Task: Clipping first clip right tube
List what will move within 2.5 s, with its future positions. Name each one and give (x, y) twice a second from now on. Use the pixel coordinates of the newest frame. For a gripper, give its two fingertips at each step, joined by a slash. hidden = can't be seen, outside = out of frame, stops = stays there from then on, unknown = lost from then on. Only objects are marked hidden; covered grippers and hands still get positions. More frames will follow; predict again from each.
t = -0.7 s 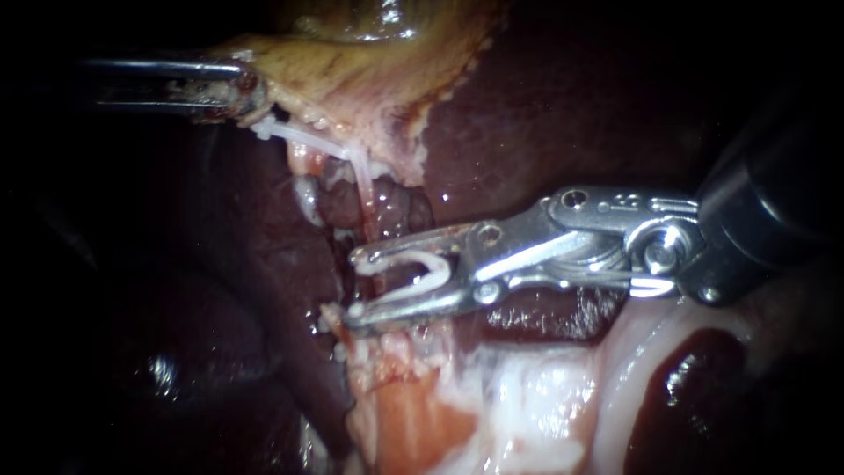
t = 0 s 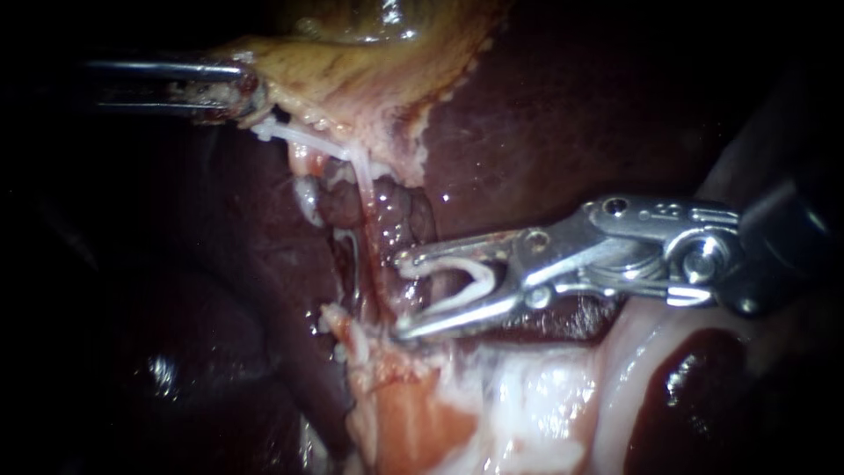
white surgical clip: (450, 286) (427, 319) (404, 351) (389, 372) (382, 383) (381, 384)
thin pink tube (cystic artery): (373, 247) (372, 252) (371, 257) (368, 263) stops
right gripper: (400, 259)/(394, 331) (376, 292)/(374, 363) (352, 326)/(354, 395) (335, 348)/(339, 419) (324, 361)/(331, 433) (324, 371)/(330, 429)

